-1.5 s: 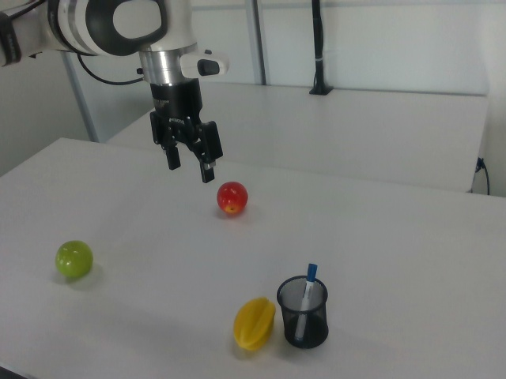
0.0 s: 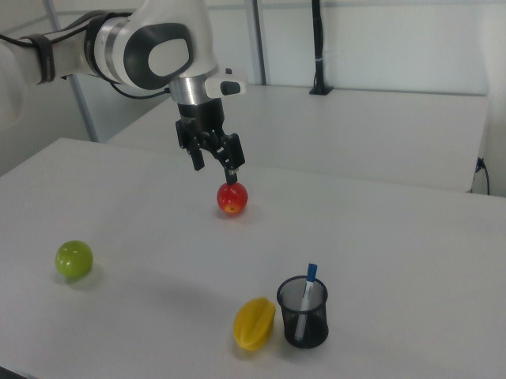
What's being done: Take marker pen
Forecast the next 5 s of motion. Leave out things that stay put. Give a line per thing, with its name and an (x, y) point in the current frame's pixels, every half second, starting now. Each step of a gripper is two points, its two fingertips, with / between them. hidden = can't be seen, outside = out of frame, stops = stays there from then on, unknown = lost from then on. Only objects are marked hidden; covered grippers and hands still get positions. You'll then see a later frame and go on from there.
white marker pen with blue cap: (306, 302) (306, 302) (306, 302) (306, 302) (306, 302) (305, 303) (305, 303) (307, 303) (305, 288) (296, 246) (280, 211)
gripper: (233, 183)/(202, 170) (258, 189)/(223, 178) (303, 229)/(264, 220) (311, 253)/(283, 247) (316, 268)/(294, 264) (318, 273)/(297, 269) (319, 277)/(301, 273) (319, 275)/(310, 273) (319, 266)/(310, 264) (325, 209)/(316, 208) (289, 182)/(280, 180)

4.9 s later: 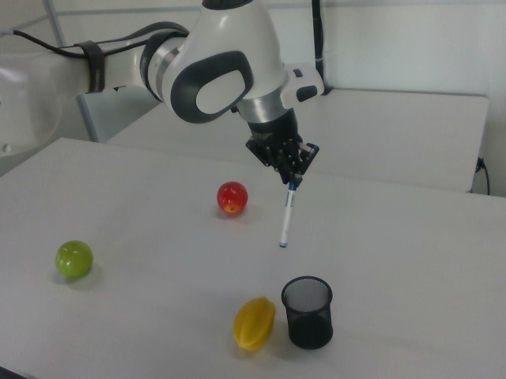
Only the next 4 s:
white marker pen with blue cap: (289, 211) (236, 211) (196, 219) (181, 239) (170, 257) (172, 257) stops
gripper: (299, 184)/(291, 182) (240, 181)/(233, 179) (208, 197)/(200, 195) (192, 225)/(185, 223) (187, 239)/(181, 237) (193, 241)/(181, 238) (203, 224)/(176, 218) (218, 189)/(186, 177) (212, 175)/(179, 158)

